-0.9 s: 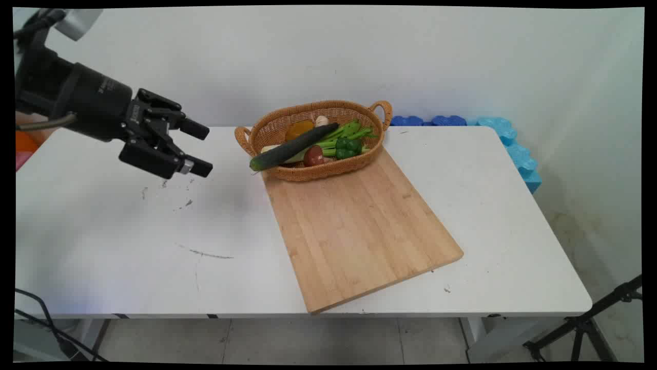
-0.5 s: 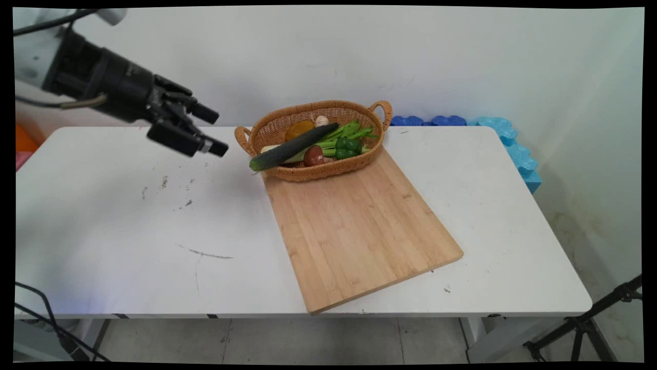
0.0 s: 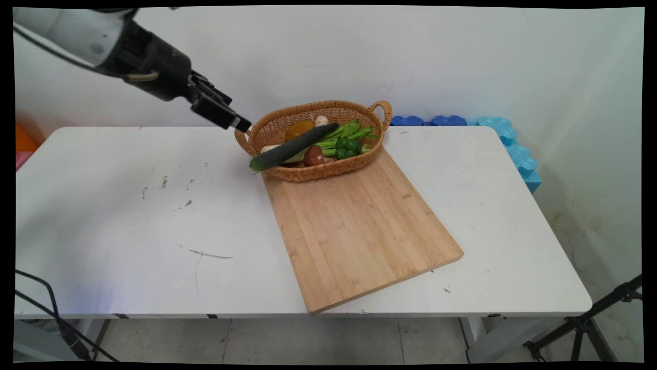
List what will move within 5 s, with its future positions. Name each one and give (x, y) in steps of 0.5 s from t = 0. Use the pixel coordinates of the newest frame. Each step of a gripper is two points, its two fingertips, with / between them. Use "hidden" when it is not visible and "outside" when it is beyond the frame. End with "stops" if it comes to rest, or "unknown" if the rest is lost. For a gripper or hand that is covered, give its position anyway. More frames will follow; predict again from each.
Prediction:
long dark green cucumber: (293, 147) (293, 147) (293, 147) (293, 147) (293, 145) (295, 130) (298, 115) (304, 95) (308, 93) (308, 121) (319, 163)
robot gripper: (248, 127)/(230, 102) (264, 127)/(254, 113) (275, 135)/(266, 123) (287, 143)/(278, 132) (297, 148)/(288, 138) (297, 136)/(291, 122) (297, 124)/(294, 107) (299, 108)/(295, 90) (297, 106)/(291, 90) (289, 133)/(285, 117) (299, 175)/(295, 159)

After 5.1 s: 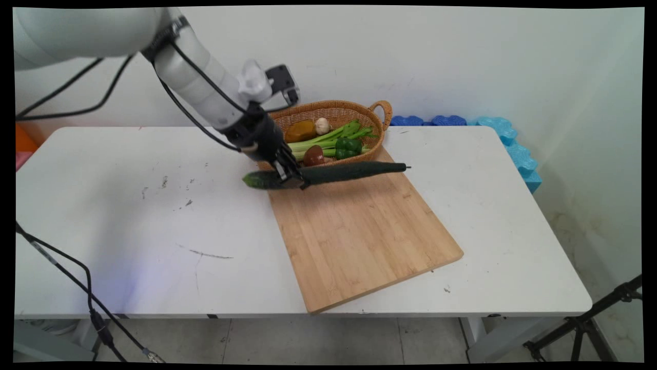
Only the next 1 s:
long dark green cucumber: (323, 175) (332, 188) (342, 193)
robot gripper: (305, 187)/(300, 172) (317, 202)/(311, 186) (328, 207)/(321, 191)

